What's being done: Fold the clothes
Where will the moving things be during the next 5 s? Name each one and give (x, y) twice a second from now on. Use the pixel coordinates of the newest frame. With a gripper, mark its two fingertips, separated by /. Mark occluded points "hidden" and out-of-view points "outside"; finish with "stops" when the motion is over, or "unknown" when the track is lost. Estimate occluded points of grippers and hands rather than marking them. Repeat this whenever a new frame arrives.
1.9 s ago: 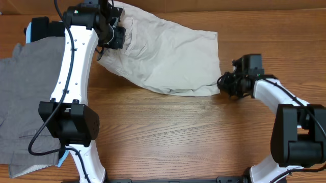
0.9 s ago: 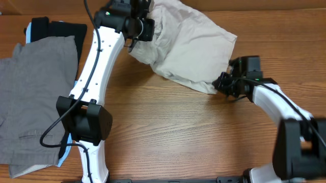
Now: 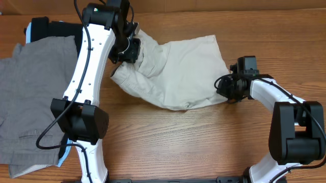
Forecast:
beige shorts: (171, 71) (155, 70) (151, 66) (166, 63) (181, 63) (182, 65) (181, 66) (181, 66) (181, 66) (190, 61) (248, 47)
robot's left gripper: (132, 62)/(132, 62) (108, 52)/(109, 52) (114, 48)/(115, 48) (136, 44)/(137, 44) (166, 49)/(171, 50) (178, 53)/(201, 60) (145, 24)/(170, 27) (133, 28)/(158, 30) (132, 30)/(157, 32) (130, 31)/(156, 33) (130, 32)/(155, 34)
robot's right gripper: (219, 93)/(219, 93) (212, 104)/(212, 104) (208, 83)/(208, 83) (202, 89)/(202, 89) (202, 90)/(202, 90) (216, 80)/(218, 81) (197, 76)/(216, 78) (198, 75)/(219, 77) (194, 74)/(212, 76) (204, 69)/(204, 70) (259, 56)/(259, 57)

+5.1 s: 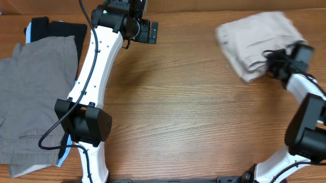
beige shorts: (260, 44) (278, 41) (278, 39) (284, 36) stops
robot's right gripper: (273, 55)/(273, 56) (282, 45)/(282, 46) (280, 54)/(280, 55) (290, 44)/(291, 44) (286, 40)/(292, 59) (320, 31)/outside (312, 57)/outside (281, 73)/(315, 75) (242, 90)/(271, 87) (233, 104)/(259, 102) (233, 104)/(260, 102)

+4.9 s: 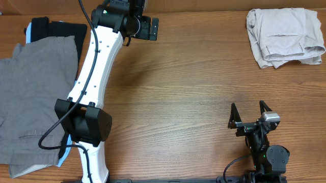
robot's left gripper: (130, 28)/(156, 30) (130, 28)/(156, 30) (95, 10)/(127, 11) (81, 77)/(108, 73) (84, 100)/(109, 98) (84, 109)/(110, 106) stops

